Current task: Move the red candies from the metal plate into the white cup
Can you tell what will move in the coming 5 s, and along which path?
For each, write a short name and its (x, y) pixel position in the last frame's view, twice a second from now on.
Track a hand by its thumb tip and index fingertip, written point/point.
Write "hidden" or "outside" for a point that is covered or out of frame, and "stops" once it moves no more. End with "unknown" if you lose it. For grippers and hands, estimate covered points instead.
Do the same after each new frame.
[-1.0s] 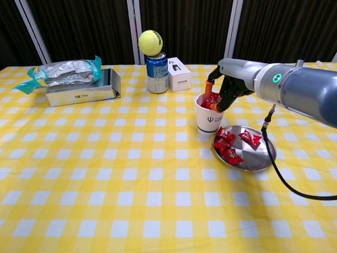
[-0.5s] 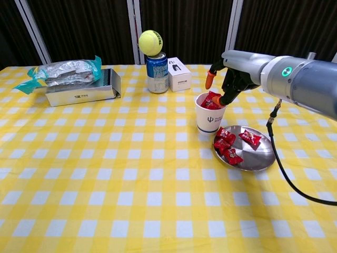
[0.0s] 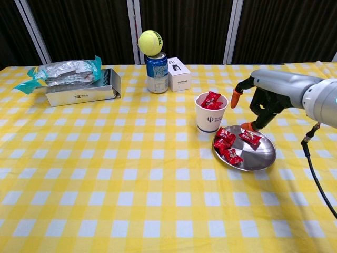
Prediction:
red wrapped candy: (233, 157) (233, 157) (233, 157) (232, 157) (231, 157) (232, 150) (239, 120) (232, 86) (218, 93) (215, 96) (213, 98)
red wrapped candy: (226, 135) (226, 135) (225, 135) (225, 135) (227, 134) (230, 134) (233, 134) stops
robot hand: (242, 126)/(233, 107) (247, 154)/(236, 130) (243, 162)/(232, 139) (238, 164)/(231, 146) (233, 164)/(231, 150) (234, 155)/(233, 145) (240, 124)/(240, 115) (232, 91)/(234, 82) (219, 97)/(220, 89) (217, 100)/(215, 92) (227, 92)/(221, 77)

